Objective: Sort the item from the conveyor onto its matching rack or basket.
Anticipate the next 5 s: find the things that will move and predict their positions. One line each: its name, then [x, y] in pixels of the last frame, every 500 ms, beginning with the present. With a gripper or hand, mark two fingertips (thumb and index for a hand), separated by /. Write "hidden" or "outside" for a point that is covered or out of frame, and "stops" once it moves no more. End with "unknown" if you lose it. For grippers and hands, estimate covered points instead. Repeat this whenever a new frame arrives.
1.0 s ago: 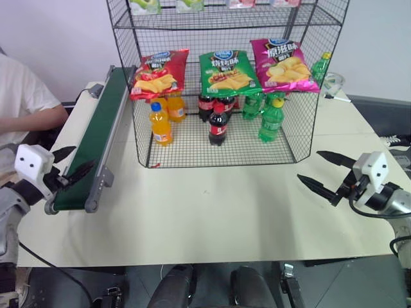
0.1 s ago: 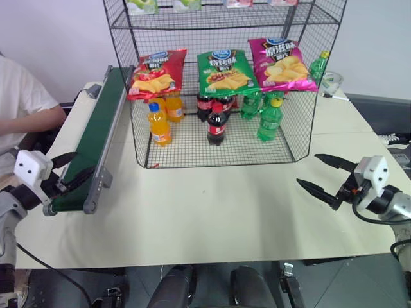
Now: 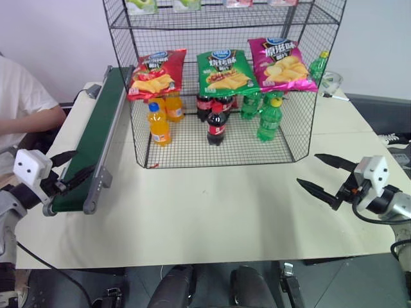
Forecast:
red chip bag: [157, 74] [157, 74] [157, 74] [157, 73] [37, 67] [118, 69] [114, 81] [109, 92] [106, 105] [103, 119] [95, 137]
left gripper: [78, 151]/[96, 165] [79, 150]/[96, 164] [80, 150]/[98, 164] [82, 151]/[101, 165] [83, 151]/[102, 164] [83, 152]/[101, 166] [82, 158]/[101, 171] [74, 158]/[94, 173] [57, 181]/[73, 200] [55, 199]/[66, 216] [44, 191]/[56, 208]
right gripper: [314, 155]/[296, 179] [315, 153]/[297, 177] [314, 151]/[296, 175] [314, 150]/[296, 175] [314, 148]/[296, 172] [311, 150]/[293, 175] [308, 150]/[291, 175] [295, 151]/[279, 175] [271, 159]/[261, 187] [259, 165]/[253, 194] [256, 168]/[251, 197]
hand on the left: outside outside [31, 96]/[45, 108] [151, 83]/[153, 94] [20, 23]/[26, 36] [116, 71]/[119, 78] [90, 80]/[88, 89] [8, 112]/[13, 122] outside outside outside
hand on the right: outside outside outside outside [10, 107]/[5, 117] outside outside [2, 112]/[3, 120] stops

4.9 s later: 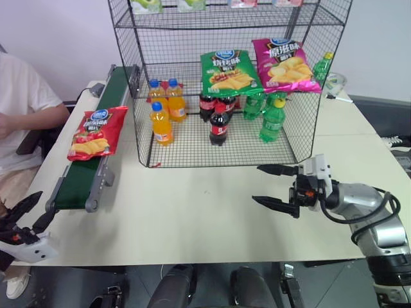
red chip bag: [97, 133] [89, 153] [81, 176] [78, 183] [78, 180] [112, 142] [154, 86] [152, 70] [157, 71] [157, 73] [153, 74]
left gripper: [42, 191]/[55, 208] [48, 191]/[61, 208] [58, 187]/[68, 205] [68, 188]/[71, 195] [70, 181]/[72, 185] [105, 138]/[107, 142] [146, 80]/[148, 84] [149, 65]/[151, 69] [154, 71]/[156, 75] [152, 61]/[162, 81] [148, 73]/[166, 100]
right gripper: [257, 167]/[252, 197] [253, 168]/[249, 198] [254, 165]/[248, 195] [254, 164]/[248, 193] [261, 156]/[253, 184] [277, 137]/[260, 162] [283, 129]/[261, 151] [280, 128]/[258, 150] [280, 127]/[257, 149] [279, 128]/[256, 150] [277, 128]/[255, 151]

